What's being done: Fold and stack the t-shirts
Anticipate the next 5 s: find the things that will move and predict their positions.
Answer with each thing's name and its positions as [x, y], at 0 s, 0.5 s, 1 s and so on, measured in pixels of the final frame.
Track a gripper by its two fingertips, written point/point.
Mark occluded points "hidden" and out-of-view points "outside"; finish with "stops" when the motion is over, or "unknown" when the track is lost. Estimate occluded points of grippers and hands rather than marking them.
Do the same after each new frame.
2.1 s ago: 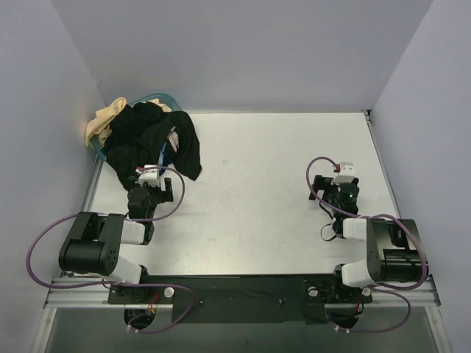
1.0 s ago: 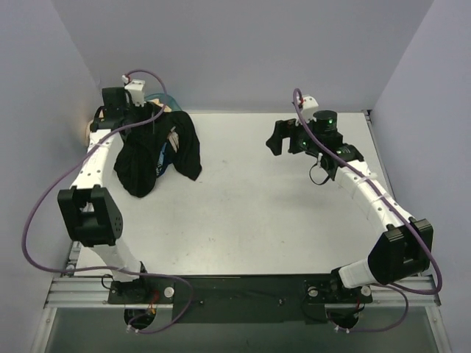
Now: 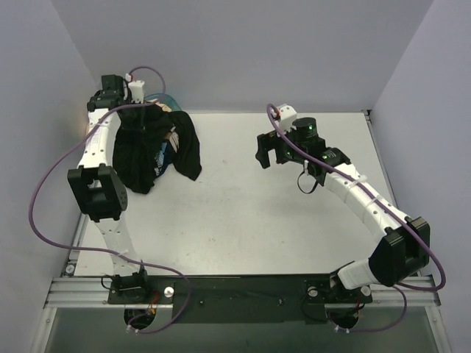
black t-shirt with blue and brown print: [157, 148] [182, 154] [219, 172] [227, 183] [229, 193] [232, 191] [247, 183] [259, 189] [257, 189] [259, 188] [273, 185]
plain black t-shirt: [132, 129] hidden [168, 151] [174, 148] [182, 145] [155, 118] [139, 127] [128, 124] stops
robot's left gripper: [147, 129]/[147, 129] [205, 94]/[205, 94] [204, 104]/[215, 114] [188, 171]/[191, 188] [183, 155]/[183, 155] [82, 64]/[82, 64] [93, 91]/[116, 99] [162, 109]/[179, 121] [167, 140]/[184, 149] [179, 154]/[194, 163] [221, 180]/[226, 193]
robot's right gripper: [255, 156]/[280, 144] [217, 124]/[240, 107] [225, 128]/[226, 127] [237, 162]/[238, 162] [251, 173]/[256, 173] [261, 187]/[263, 187] [298, 143]/[301, 142] [317, 154]/[336, 162] [263, 204]/[274, 206] [277, 191]/[279, 192] [340, 186]/[342, 187]

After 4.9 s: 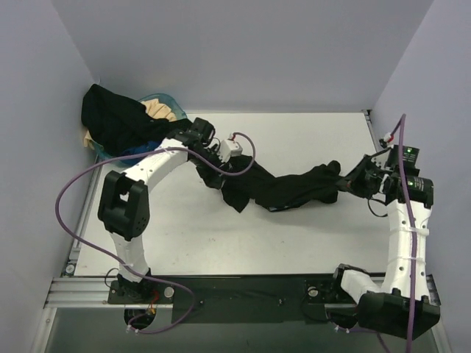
black t-shirt with blue and brown print: [271, 185] [285, 186] [294, 159] [287, 111] [271, 163] [273, 163] [278, 166] [278, 168] [278, 170] [280, 167] [302, 145]
robot's left gripper: [215, 176]/[221, 188] [238, 187]/[241, 199] [227, 131]/[227, 131] [183, 89]/[183, 89] [193, 212]/[195, 229] [193, 169]/[200, 181] [200, 186]/[201, 192] [197, 191]/[197, 191] [195, 193]/[195, 193] [194, 193]/[194, 193] [183, 145]/[183, 145]
robot's right gripper: [335, 183]/[337, 184] [345, 183]/[347, 185] [367, 115]/[368, 116] [352, 109]/[353, 110] [316, 197]/[318, 198] [329, 190]/[330, 191] [337, 216]/[343, 223] [343, 187]/[354, 196] [323, 203]/[332, 208] [328, 212]/[333, 215] [359, 130]/[361, 131]

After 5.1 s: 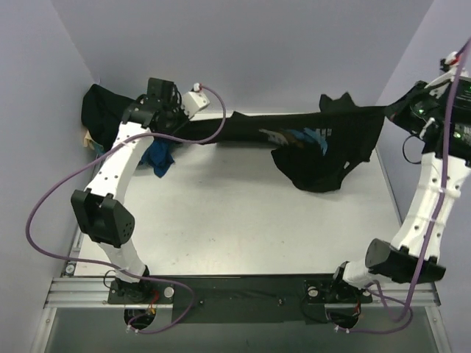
black t-shirt with blue and brown print: [308, 140] [279, 139] [272, 114] [283, 72] [280, 110] [263, 184] [259, 195] stops
robot's left gripper: [176, 125]/[176, 125] [137, 76]/[137, 76] [160, 51]/[160, 51] [155, 15]/[155, 15] [165, 102]/[165, 102] [169, 215]/[169, 215] [163, 238]/[163, 238] [164, 241]/[164, 241] [164, 239]/[164, 239] [168, 246]/[168, 246] [174, 245]/[174, 245]
robot's right gripper: [383, 109]/[385, 110] [390, 106]/[393, 107] [370, 43]/[372, 44] [405, 14]/[407, 15] [345, 147]/[346, 148] [307, 248]/[308, 250] [322, 238]/[334, 249] [317, 226]/[327, 233] [320, 231]/[323, 233] [326, 234]/[327, 236] [351, 202]/[353, 203]

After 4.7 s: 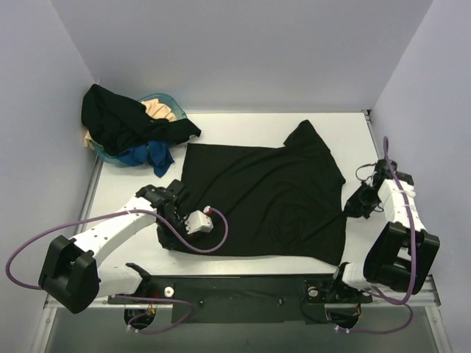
black t-shirt with blue and brown print: [261, 199] [261, 194] [265, 191] [265, 187] [266, 184] [267, 182] [268, 181] [268, 181] [268, 181] [267, 186] [260, 201]
robot's left gripper: [173, 249]/[173, 249] [173, 244]/[173, 244] [181, 204]/[181, 204] [181, 201]/[181, 201] [179, 189]/[179, 189] [188, 184]/[188, 184] [184, 171]/[191, 184] [183, 184]/[187, 196] [189, 203]/[189, 219] [188, 208]/[188, 208] [175, 237]/[175, 237]
robot's right gripper: [343, 214]/[344, 216] [347, 211]/[348, 212] [333, 183]/[334, 184] [330, 162]/[331, 162] [334, 153]/[335, 153] [345, 154]/[347, 154] [335, 153]/[348, 151] [335, 191]/[351, 198] [336, 217]/[345, 231] [348, 222]/[349, 224] [355, 230]/[356, 234]

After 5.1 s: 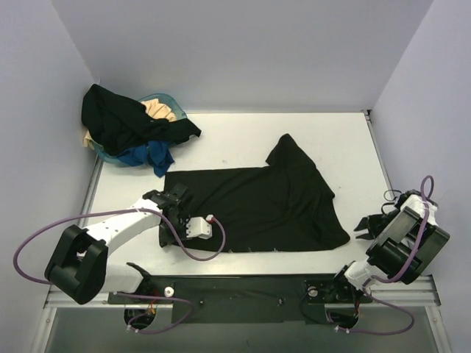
robot's left gripper: [171, 242]/[171, 242] [192, 192]/[195, 210] [268, 187]/[273, 190] [287, 192]/[294, 195] [292, 195]/[292, 195] [282, 183]/[282, 183] [273, 192]/[273, 192] [273, 192]/[273, 192] [275, 190]/[275, 190] [277, 185]/[277, 185] [274, 186]/[274, 186]
robot's right gripper: [356, 232]/[357, 238] [347, 187]/[355, 194] [320, 197]/[326, 201] [318, 198]/[319, 199] [316, 196]/[317, 197] [309, 194]/[311, 195] [301, 191]/[310, 193] [299, 178]/[307, 180] [302, 178]/[304, 178] [314, 172]/[316, 173] [315, 175]/[322, 176]

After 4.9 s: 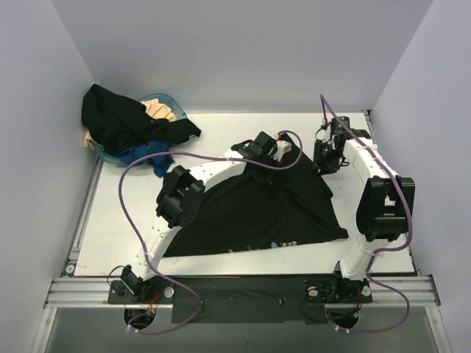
black t-shirt with blue and brown print: [253, 205] [253, 205] [253, 205] [254, 206] [258, 210] [259, 214] [258, 215] [258, 215] [258, 215] [255, 218] [251, 223]
robot's left gripper: [274, 185]/[274, 185] [268, 183]/[277, 189] [205, 180]/[212, 191] [171, 243]/[171, 261] [172, 247]/[172, 247] [173, 242]/[170, 255] [170, 179]/[176, 186] [171, 170]/[180, 175] [177, 169]/[182, 176] [178, 178]/[178, 178] [165, 177]/[165, 177]
robot's right gripper: [312, 173]/[320, 174] [325, 203]/[335, 209] [333, 217]/[338, 231] [337, 236]/[337, 238] [353, 244]/[354, 246] [358, 252]/[363, 263] [339, 152]/[351, 158] [300, 147]/[317, 153] [295, 149]/[297, 150] [298, 143]/[300, 144] [327, 189]/[328, 190]

